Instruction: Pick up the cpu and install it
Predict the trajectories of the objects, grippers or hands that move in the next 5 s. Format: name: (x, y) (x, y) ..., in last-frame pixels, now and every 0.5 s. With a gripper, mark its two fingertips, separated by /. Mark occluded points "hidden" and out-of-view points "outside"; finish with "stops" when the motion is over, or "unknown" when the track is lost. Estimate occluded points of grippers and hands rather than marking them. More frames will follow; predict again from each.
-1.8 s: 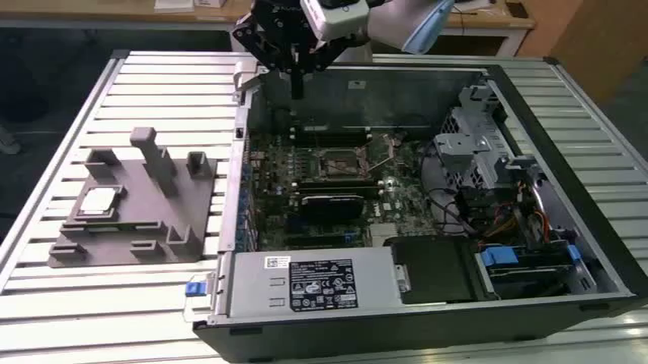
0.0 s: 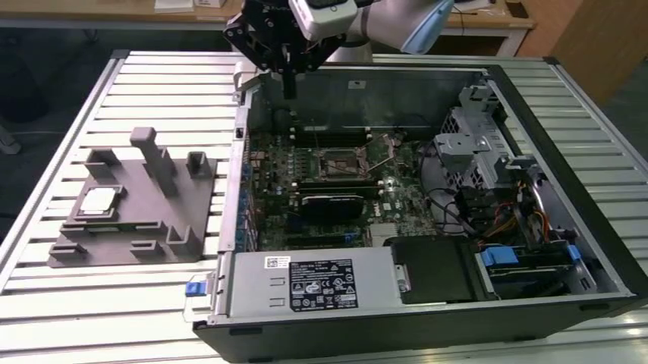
gripper: (292, 114)/(292, 114) (287, 114)/(287, 114) (282, 114)/(282, 114) (277, 115)/(276, 115) (271, 115)/(271, 115) (265, 115)/(265, 115) (259, 115)/(259, 115) (252, 116)/(252, 116) (245, 116)/(245, 116) (238, 116)/(237, 116) (230, 117)/(229, 117)

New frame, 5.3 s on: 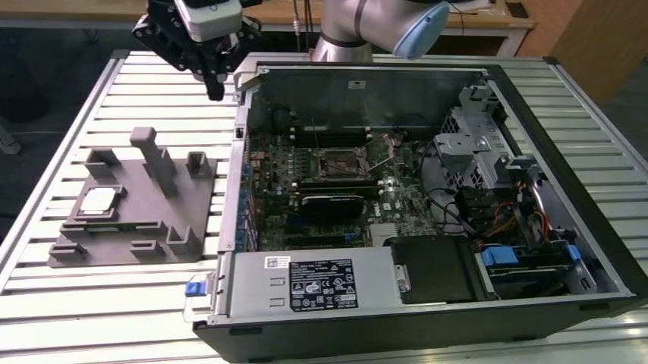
gripper: (225, 117)/(225, 117) (217, 117)/(216, 117) (209, 118)/(208, 118) (200, 118)/(200, 118) (191, 118)/(191, 118) (183, 119)/(182, 119) (174, 119)/(173, 119) (165, 120)/(164, 120) (156, 120)/(156, 120) (150, 122)/(149, 122) (144, 124)/(144, 124)

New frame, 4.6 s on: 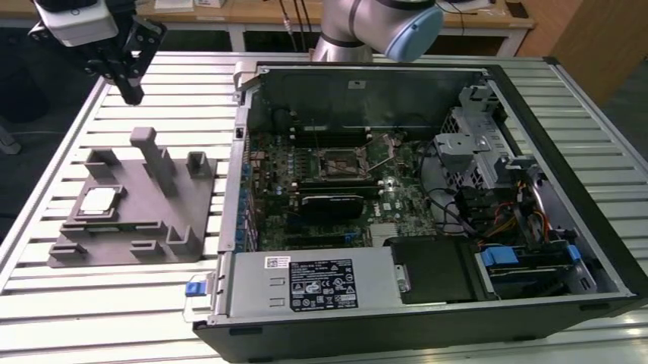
gripper: (148, 122)/(148, 122) (143, 125)/(143, 125) (138, 128)/(137, 128) (133, 131)/(133, 131) (129, 133)/(129, 133) (125, 135)/(124, 135) (121, 136)/(120, 136) (117, 138)/(116, 138) (112, 140)/(112, 140) (109, 143)/(109, 143) (108, 146)/(108, 146)

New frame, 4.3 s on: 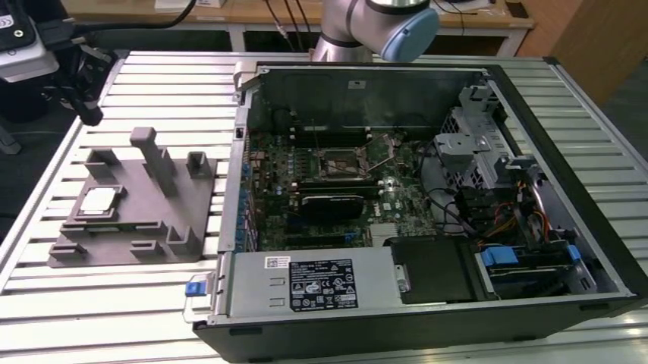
gripper: (110, 141)/(109, 141) (109, 145)/(108, 145) (108, 148)/(108, 148) (107, 151)/(107, 151) (106, 154)/(106, 154) (105, 156)/(105, 156) (104, 158)/(103, 158) (103, 160)/(102, 160) stops

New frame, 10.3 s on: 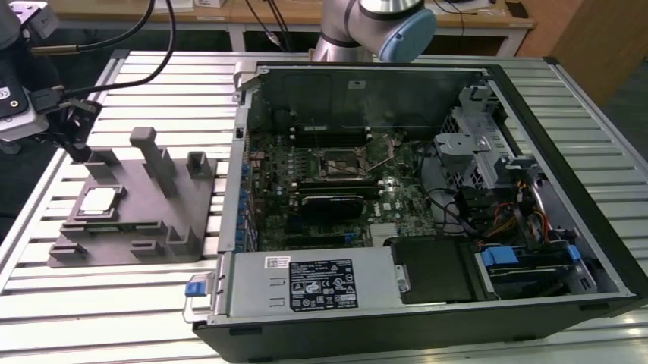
gripper: (99, 174)/(98, 174) (98, 175)/(98, 175) (99, 176)/(98, 176) (99, 178)/(99, 178) (100, 180)/(99, 180) (100, 182)/(100, 182) (101, 184)/(101, 184) (102, 185)/(102, 185) (103, 187)/(103, 187) stops

